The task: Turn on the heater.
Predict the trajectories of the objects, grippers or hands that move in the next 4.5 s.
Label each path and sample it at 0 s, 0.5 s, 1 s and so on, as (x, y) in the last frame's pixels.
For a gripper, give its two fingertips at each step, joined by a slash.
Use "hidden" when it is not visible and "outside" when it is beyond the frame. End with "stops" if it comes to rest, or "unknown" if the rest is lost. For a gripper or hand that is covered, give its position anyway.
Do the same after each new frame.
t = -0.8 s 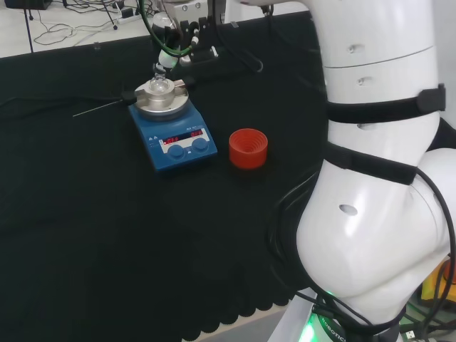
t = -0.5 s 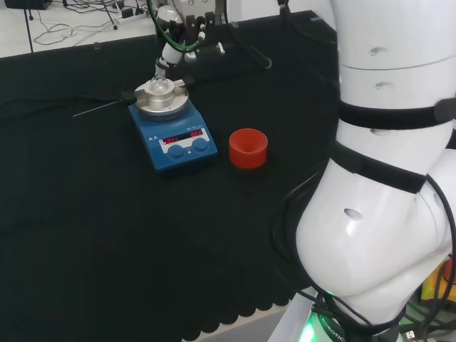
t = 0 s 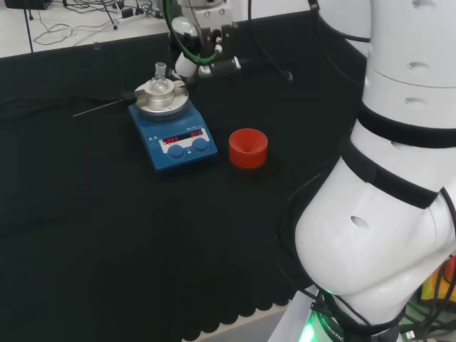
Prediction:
robot gripper: (175, 81)/(172, 63) (187, 110)/(183, 90) (197, 136)/(191, 114) (195, 151)/(185, 131) (192, 160)/(178, 140) (192, 164)/(176, 142) (195, 164)/(177, 143) (197, 166)/(180, 145) stops

